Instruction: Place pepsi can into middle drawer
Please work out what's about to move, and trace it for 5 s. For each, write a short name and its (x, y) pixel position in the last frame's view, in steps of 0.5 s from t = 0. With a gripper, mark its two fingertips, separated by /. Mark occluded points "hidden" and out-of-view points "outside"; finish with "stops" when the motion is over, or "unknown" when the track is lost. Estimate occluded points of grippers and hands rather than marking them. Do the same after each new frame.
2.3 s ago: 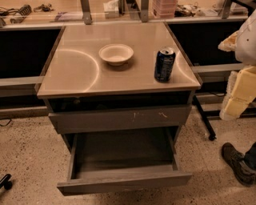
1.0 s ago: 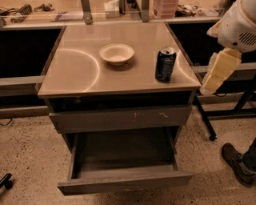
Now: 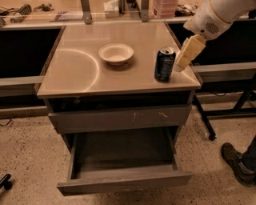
blue Pepsi can: (164, 65) (164, 65) (164, 65) (164, 65) (165, 65) (165, 64) (166, 68) (172, 77) (176, 85) (176, 97) (171, 116)
robot gripper with yellow fingers: (178, 69)/(180, 28) (173, 70)/(177, 32) (167, 72)/(173, 36) (163, 72)/(169, 41) (161, 69)/(165, 48) (160, 67)/(163, 53) (162, 71)/(164, 57) (168, 80)/(169, 64) (173, 90)/(173, 71) (173, 103)/(172, 82) (169, 122)/(166, 101)

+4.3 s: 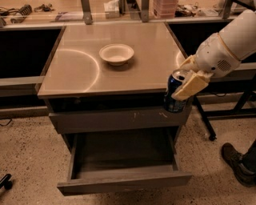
blue Pepsi can: (177, 91) (172, 110) (165, 133) (161, 143) (159, 146) (156, 148) (151, 147) (147, 147) (147, 148) (146, 149) (146, 151)
robot gripper with yellow fingers: (175, 97)/(174, 75) (170, 116)/(168, 95) (163, 140)/(160, 119) (158, 149)/(156, 131) (156, 153)/(154, 135) (154, 155)/(152, 137) (149, 154)/(147, 137) (145, 153)/(143, 138) (144, 155)/(143, 139) (144, 156)/(143, 141) (144, 157)/(143, 143)

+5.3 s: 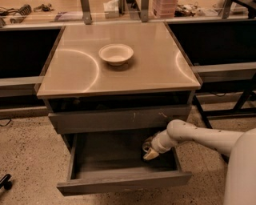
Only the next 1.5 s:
robot gripper with yellow fingers: (145, 158)/(143, 143) (145, 158)/(143, 143) (146, 162)/(145, 137) (148, 167)/(148, 131)

